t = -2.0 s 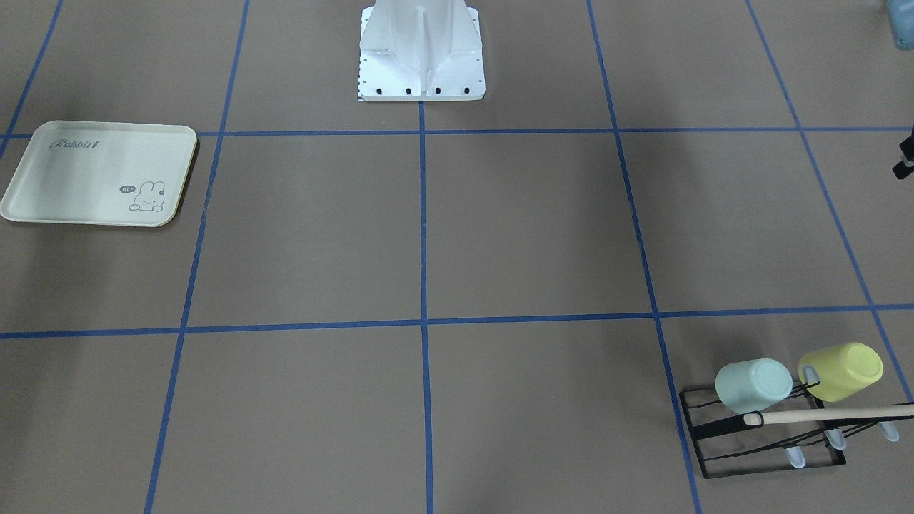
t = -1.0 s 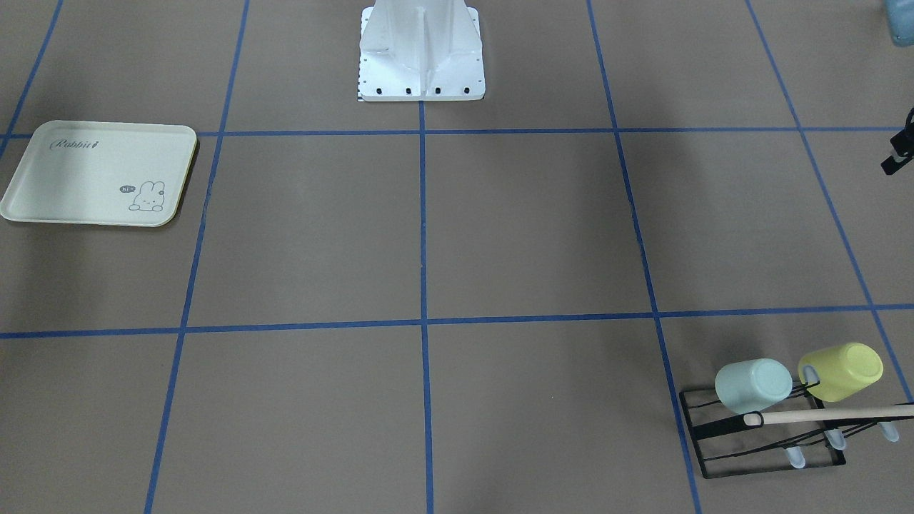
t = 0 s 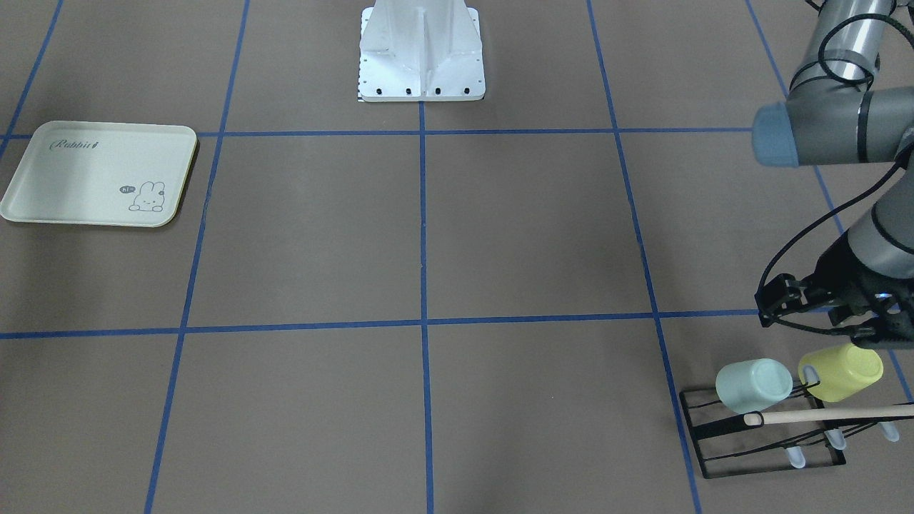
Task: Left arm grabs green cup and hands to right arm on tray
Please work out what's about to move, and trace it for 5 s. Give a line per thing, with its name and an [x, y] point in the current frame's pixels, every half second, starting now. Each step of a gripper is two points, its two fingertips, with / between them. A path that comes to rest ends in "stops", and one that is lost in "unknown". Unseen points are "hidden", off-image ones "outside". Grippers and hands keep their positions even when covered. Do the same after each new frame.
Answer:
pale green cup: [753, 384] [753, 384] [753, 384] [753, 384] [753, 384] [754, 385] [758, 387] [766, 353] [763, 316] [612, 240] [479, 173]
robot's left gripper: [831, 320]/[766, 320] [808, 363]/[743, 365] [793, 368]/[730, 371] [787, 369]/[727, 371] [783, 376]/[724, 377] [793, 385]/[735, 385] [796, 388]/[748, 388] [811, 360]/[759, 360] [779, 268]/[725, 269] [618, 188]/[574, 189] [500, 167]/[463, 165]
robot's right gripper: outside outside outside outside outside outside outside outside outside [13, 223]/outside [126, 215]/[80, 232]

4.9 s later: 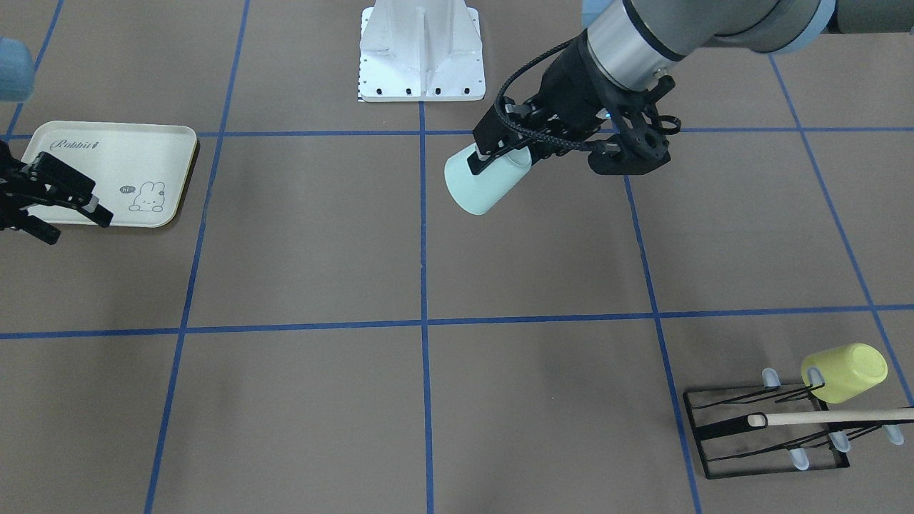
pale green cup: [486, 177] [446, 152] [409, 125] [396, 90] [382, 57] [362, 31] [352, 23] [344, 19] [336, 15] [325, 14] [313, 13]
robot's left gripper: [512, 168]/[474, 167] [463, 153]/[431, 147] [435, 125]/[407, 115] [424, 95]/[400, 82] [406, 62]/[385, 48] [382, 31]/[360, 15] [370, 22]/[349, 6] [360, 16]/outside [357, 15]/outside [367, 17]/outside [399, 49]/[373, 27]
robot's right gripper: [108, 221]/[59, 237] [205, 165]/[173, 190] [272, 101]/[251, 135] [310, 61]/[308, 101] [320, 47]/[331, 87] [327, 32]/[343, 74] [329, 14]/[347, 55] [338, 13]/[349, 37] [337, 12]/[345, 29] [333, 18]/[334, 20] [313, 39]/[314, 41]

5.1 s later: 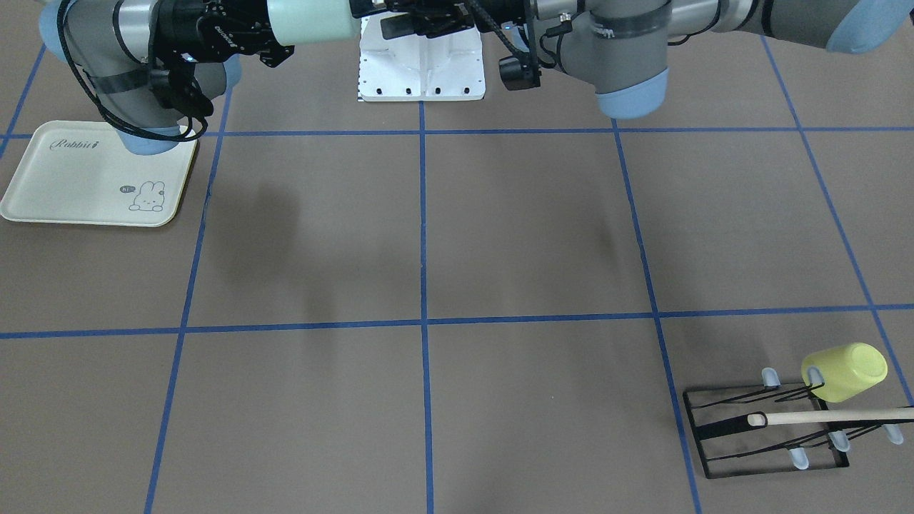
pale green cup: [311, 13] [246, 96] [182, 172] [124, 183] [76, 190] [79, 171] [81, 157] stops
robot's left gripper: [407, 58]/[382, 37] [475, 133]/[454, 118] [493, 164]/[472, 155] [493, 172]/[472, 165] [506, 182]/[480, 175] [508, 181]/[481, 173] [509, 179]/[483, 170] [519, 185]/[493, 177] [648, 227]/[622, 219] [828, 262]/[792, 253] outside/[896, 242]
robot's right gripper: [309, 46]/[310, 47] [265, 126]/[266, 127] [170, 181]/[170, 181] [86, 221]/[85, 221] [56, 185]/[54, 185] [58, 159]/[56, 159] [61, 159]/[59, 159] [70, 152]/[44, 156] [28, 146]/outside outside outside

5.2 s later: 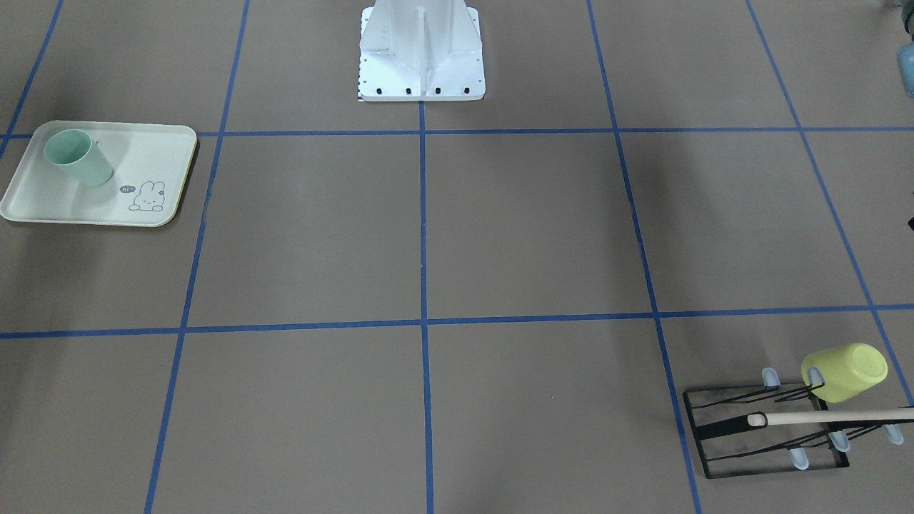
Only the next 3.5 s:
robot's left gripper: outside outside outside outside/[910, 144] outside/[909, 141] stops

